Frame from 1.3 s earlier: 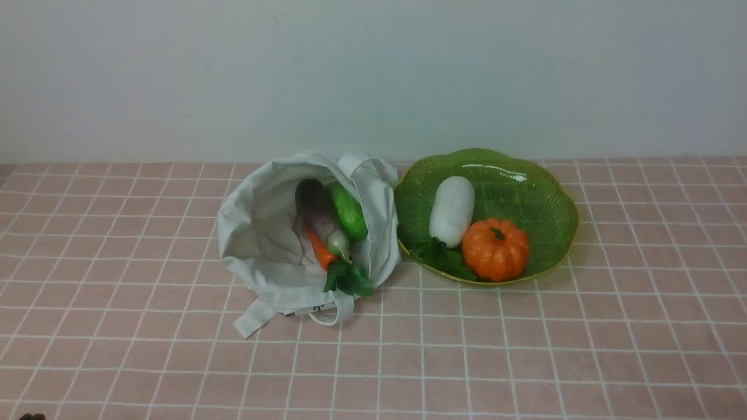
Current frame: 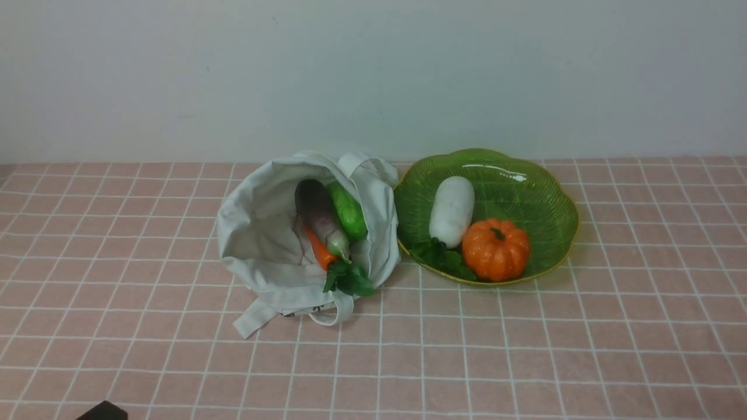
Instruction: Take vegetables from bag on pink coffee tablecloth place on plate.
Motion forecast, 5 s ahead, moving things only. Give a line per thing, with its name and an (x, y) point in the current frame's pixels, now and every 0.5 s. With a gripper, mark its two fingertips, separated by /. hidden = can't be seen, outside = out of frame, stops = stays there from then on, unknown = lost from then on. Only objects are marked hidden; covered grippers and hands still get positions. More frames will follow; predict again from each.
purple eggplant: (321, 216) (321, 216) (321, 216) (321, 216) (321, 215) (316, 211) (314, 206) (427, 236) (504, 208) (521, 206) (522, 210)
robot's left gripper: outside outside (168, 355)/(168, 355) (285, 274)/(305, 273) (300, 225)/(334, 224) (317, 233)/(341, 230) (269, 207)/(300, 207) (441, 288)/(470, 297) (507, 218)/(533, 225) (484, 196)/(532, 196) outside

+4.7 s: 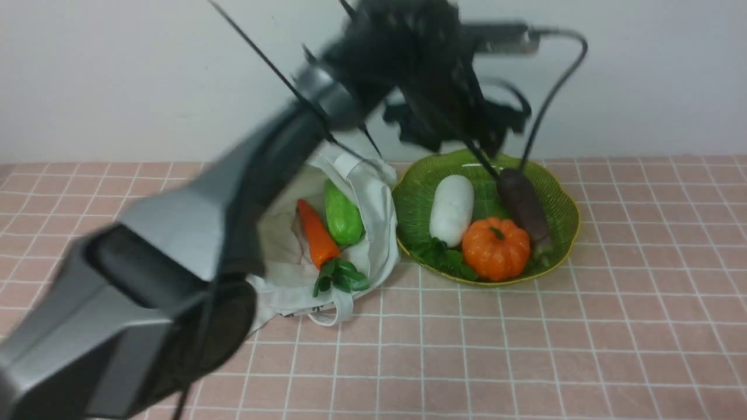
robot's left gripper: (449, 153)/(498, 158) outside (185, 142)/(185, 142) (120, 360)/(120, 360) outside (75, 406)/(75, 406) outside outside stops

